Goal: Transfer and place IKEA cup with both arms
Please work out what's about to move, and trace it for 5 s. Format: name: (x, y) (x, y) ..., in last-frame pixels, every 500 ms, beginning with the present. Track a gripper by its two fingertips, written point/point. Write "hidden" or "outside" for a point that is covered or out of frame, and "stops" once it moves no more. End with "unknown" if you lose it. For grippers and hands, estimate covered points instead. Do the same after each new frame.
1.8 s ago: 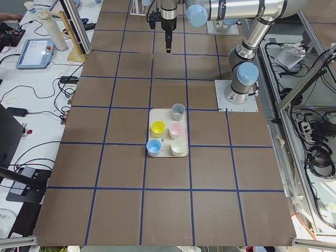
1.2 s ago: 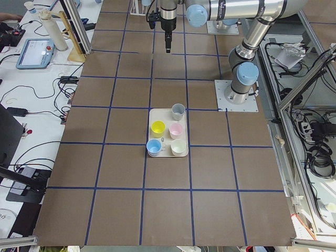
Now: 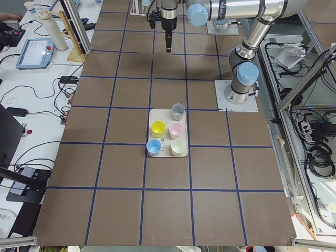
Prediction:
robot's left gripper: (169, 53)/(169, 42) (169, 52)/(169, 42) (167, 51)/(167, 41) (167, 52)/(167, 42) (167, 52)/(167, 42) (167, 52)/(167, 42) (166, 53)/(166, 43) (166, 54)/(166, 44) (164, 50)/(164, 39) (162, 39)/(161, 23) (162, 25)/(158, 7)
robot's right gripper: outside outside outside outside (146, 1)/outside (145, 1)/outside outside outside outside outside outside

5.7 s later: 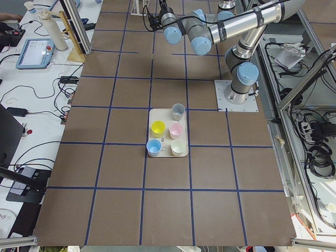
light blue cup: hidden hidden hidden hidden hidden hidden hidden hidden (166, 31) (166, 64) (163, 80)
robot's left gripper: (165, 10)/outside (169, 2)/outside outside outside outside outside outside outside (163, 25)/(162, 25) (165, 62)/(165, 61) (161, 90)/(161, 90)
robot's right gripper: outside outside outside outside/(172, 1) outside/(173, 2) outside/(173, 1) outside outside outside outside (162, 3)/outside

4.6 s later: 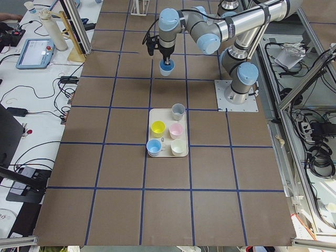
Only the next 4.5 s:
light blue cup: (166, 68) (163, 81) (159, 94) (156, 108) (158, 110) stops
robot's left gripper: (166, 66)/(166, 65) (161, 92)/(161, 92) (155, 102)/(156, 101) (157, 106)/(157, 106) (159, 108)/(159, 108) (158, 110)/(159, 106) (154, 103)/(156, 91) (159, 71)/(159, 59) (172, 49)/(173, 38) (177, 45)/(178, 34)
robot's right gripper: (171, 0)/outside (161, 3)/outside outside outside stops

